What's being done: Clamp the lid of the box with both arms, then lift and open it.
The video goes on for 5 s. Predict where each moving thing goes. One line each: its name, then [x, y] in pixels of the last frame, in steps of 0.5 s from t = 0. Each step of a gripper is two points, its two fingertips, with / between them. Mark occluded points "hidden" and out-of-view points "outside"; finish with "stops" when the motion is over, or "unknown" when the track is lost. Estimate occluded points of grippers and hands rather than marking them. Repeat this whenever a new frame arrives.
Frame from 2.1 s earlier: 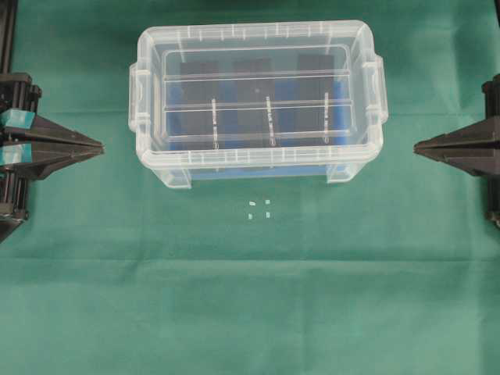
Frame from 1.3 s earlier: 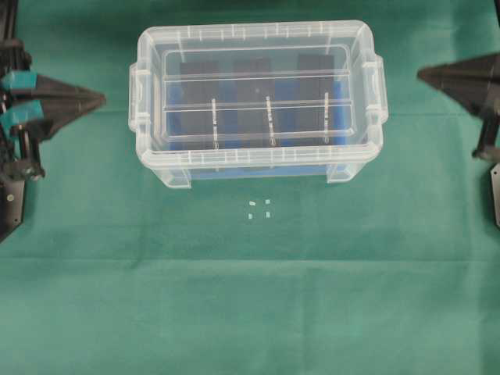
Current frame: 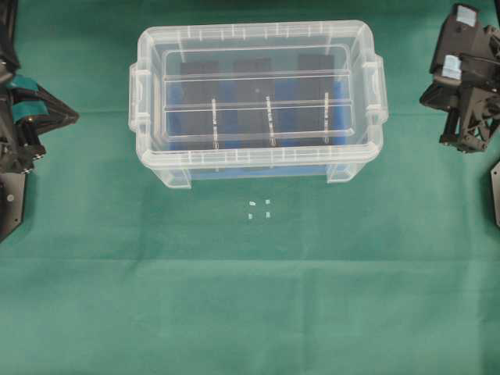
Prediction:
clear plastic lid: [257, 93] [257, 93] [257, 93] [257, 93] [257, 93] [259, 92] [255, 90] [251, 90] [251, 92] [249, 94] [246, 95]
clear plastic storage box: [257, 103] [257, 103] [257, 103] [257, 103] [257, 103] [259, 102] [255, 101] [252, 100] [251, 103] [249, 104] [246, 106]
robot's left gripper: [75, 116]/[75, 116] [71, 122]/[71, 122] [75, 128]/[76, 129] [72, 130]/[72, 130] [99, 123]/[99, 123] [135, 113]/[135, 114] [129, 113]/[129, 113] [129, 113]/[129, 114] [129, 112]/[129, 113] [125, 114]/[125, 115] [120, 113]/[120, 114]
robot's right gripper: [427, 99]/[428, 97] [427, 98]/[428, 96] [422, 96]/[423, 94] [420, 97]/[420, 95] [411, 94]/[411, 92] [386, 90]/[386, 88] [371, 87]/[371, 85] [371, 92]/[371, 90] [371, 99]/[371, 97] stops

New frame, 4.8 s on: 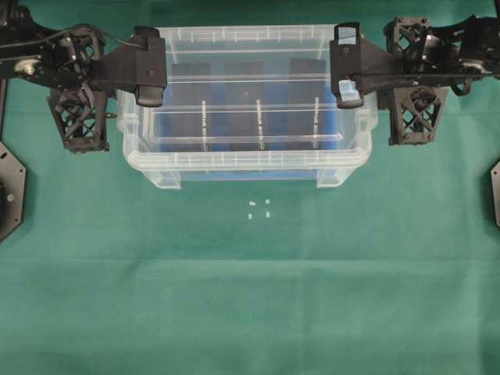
clear plastic lid: [246, 96] [247, 94] [252, 90] [252, 89] [252, 91] [252, 109] [251, 139] [249, 160] [249, 182] [241, 206] [238, 227]
robot's left gripper: [121, 113]/[121, 114] [120, 110]/[120, 111] [121, 106]/[121, 107] [118, 103]/[118, 104] [117, 106]/[117, 106] [114, 125]/[114, 126] [112, 155]/[112, 156] [109, 173]/[109, 174] [107, 194]/[106, 194] [99, 215]/[99, 216] [95, 231]/[95, 232]
robot's right gripper: [370, 101]/[370, 99] [372, 99]/[372, 97] [378, 95]/[378, 93] [381, 95]/[381, 93] [381, 96]/[381, 93] [384, 115]/[384, 113] [385, 140]/[385, 138] [385, 160]/[385, 158] [387, 184]/[387, 181] [381, 207]/[382, 204] [379, 227]/[379, 224]

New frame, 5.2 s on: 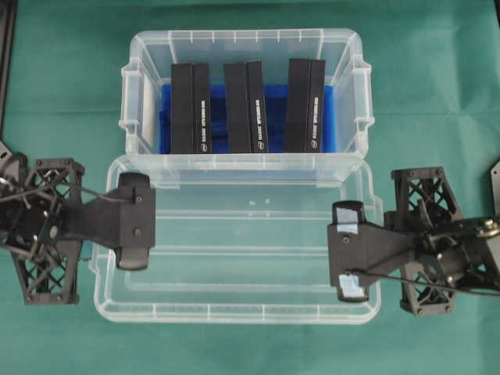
clear plastic lid: [237, 237] [235, 253] [231, 263] [227, 273] stops
robot's left gripper: [95, 242]/[95, 243] [97, 261]/[97, 262] [102, 263]/[102, 264] [123, 270]/[123, 271] [124, 270]/[124, 271] [121, 271]/[121, 272] [91, 276]/[91, 276] [90, 278]/[90, 278] [100, 308]/[99, 309] [99, 329]/[99, 330] [114, 310]/[113, 311]
robot's right gripper: [379, 236]/[379, 233] [375, 250]/[375, 247] [361, 264]/[361, 261] [362, 266]/[362, 264] [364, 269]/[365, 267] [364, 270]/[365, 267] [384, 268]/[384, 266] [385, 269]/[386, 267] [375, 277]/[375, 275] [366, 301]/[366, 298] [351, 264]/[351, 261]

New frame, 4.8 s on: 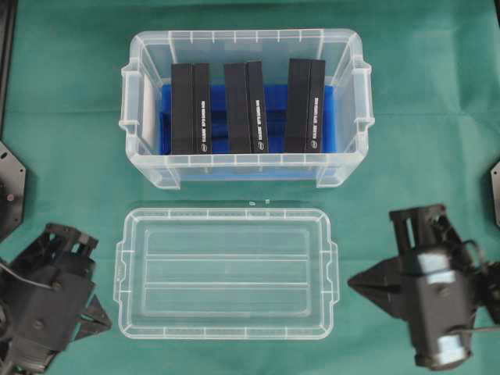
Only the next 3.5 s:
robot's left gripper: [104, 329]/[104, 330] [128, 258]/[127, 259] [112, 181]/[112, 182] [113, 106]/[113, 108] [105, 85]/[106, 86] [101, 101]/[101, 102] [97, 102]/[97, 103] [97, 102]/[97, 103]
robot's right gripper: [355, 290]/[354, 287] [349, 197]/[349, 194] [378, 92]/[379, 89] [409, 50]/[410, 47] [418, 54]/[420, 52] [411, 67]/[412, 64] [410, 68]/[411, 65] [407, 71]/[408, 68]

